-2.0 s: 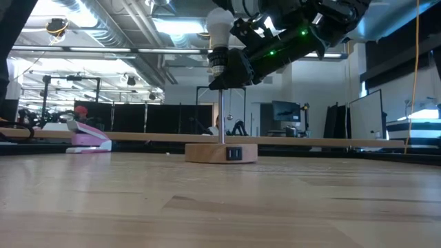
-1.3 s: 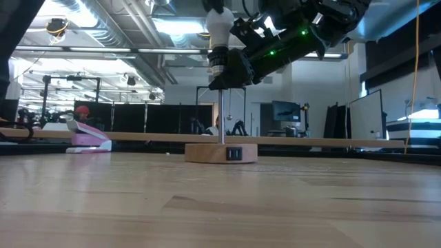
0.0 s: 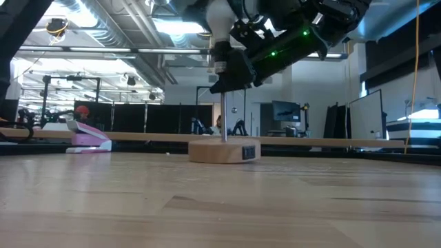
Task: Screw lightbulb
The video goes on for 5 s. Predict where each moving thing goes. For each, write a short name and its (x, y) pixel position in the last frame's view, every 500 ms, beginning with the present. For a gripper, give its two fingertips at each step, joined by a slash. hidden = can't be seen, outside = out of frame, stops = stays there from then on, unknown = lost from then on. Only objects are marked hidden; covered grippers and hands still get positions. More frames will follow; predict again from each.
robot's left gripper: (219, 39)/(239, 20) (216, 32)/(232, 14) (222, 25)/(229, 8) (236, 12)/outside (227, 23)/(220, 13) (226, 31)/(226, 21) (219, 33)/(237, 18) (222, 31)/(237, 15) (222, 31)/(236, 16) (223, 30)/(234, 15) (222, 24)/(217, 14)
robot's right gripper: (211, 90)/(213, 91) (208, 83)/(211, 84) (206, 84)/(213, 87) (207, 87)/(214, 89) (207, 88)/(214, 90) (207, 88)/(215, 91) (208, 88)/(216, 90) (211, 77)/(218, 80) (207, 70)/(215, 80) (207, 68)/(211, 74) (207, 69)/(211, 75)

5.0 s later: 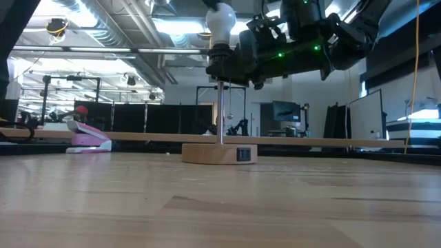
robot's left gripper: (222, 24)/(217, 14) (230, 32)/(221, 24) (218, 36)/(232, 24) (224, 23)/(242, 0) (216, 11)/outside (220, 7)/outside (211, 13)/outside (206, 24)/(209, 2) (215, 24)/outside (210, 13)/outside outside
robot's right gripper: (207, 69)/(211, 75) (207, 72)/(211, 78) (207, 73)/(212, 79) (208, 75)/(212, 80) (208, 75)/(212, 81) (208, 75)/(212, 81) (207, 75)/(212, 81) (208, 79)/(212, 84) (206, 76)/(210, 81) (205, 78)/(209, 83) (206, 81)/(211, 86)

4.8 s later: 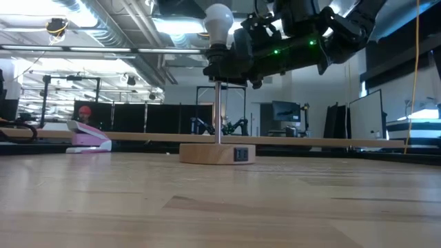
robot's left gripper: (207, 8)/outside outside (219, 23)/outside (218, 27)/(226, 14) (217, 32)/(239, 13) outside (225, 24)/(218, 3) (225, 28)/(223, 11) (220, 34)/(236, 15) (214, 39)/(232, 19) (213, 26)/(219, 7)

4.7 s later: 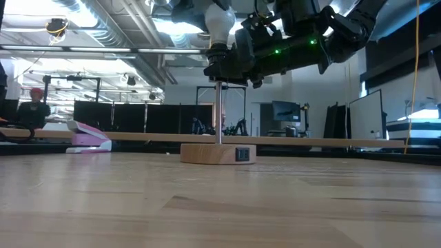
white light bulb: (220, 21) (220, 21) (219, 21) (220, 22) (220, 22) (220, 22) (220, 21) (216, 19) (193, 8) (172, 4) (170, 4)
lamp with wooden base: (218, 113) (218, 113) (218, 113) (218, 113) (218, 113) (218, 113) (218, 113) (215, 112) (189, 109) (167, 107) (167, 107)
robot's left gripper: (214, 31)/(228, 8) (219, 23)/(218, 2) (231, 25)/(223, 5) (227, 32)/(228, 15) (219, 34)/(237, 15) (220, 31)/(236, 12) (213, 19)/outside (210, 6)/outside outside outside (184, 11)/outside
robot's right gripper: (206, 82)/(211, 86) (206, 82)/(211, 87) (206, 82)/(211, 87) (206, 82)/(211, 86) (206, 82)/(211, 87) (206, 83)/(211, 87) (207, 83)/(211, 88) (200, 73)/(204, 79) (175, 59)/(179, 67) (153, 60)/(159, 68) (153, 62)/(159, 70)

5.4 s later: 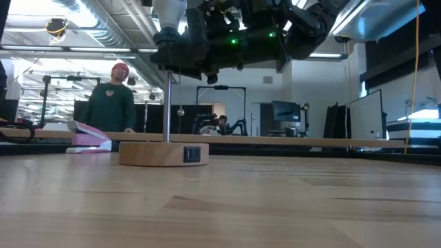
robot's left gripper: (174, 16)/outside (175, 18)/outside (178, 8)/outside (193, 18)/(207, 0) outside outside (184, 4)/outside (178, 4)/outside outside outside outside

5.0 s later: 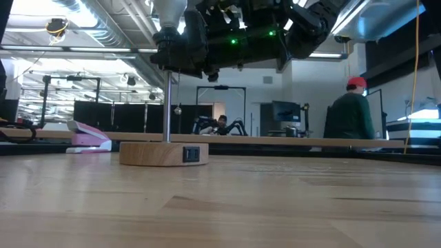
robot's left gripper: outside (186, 2)/outside (180, 2)/outside outside outside outside outside outside (185, 5)/outside (178, 8)/outside (170, 10)/outside

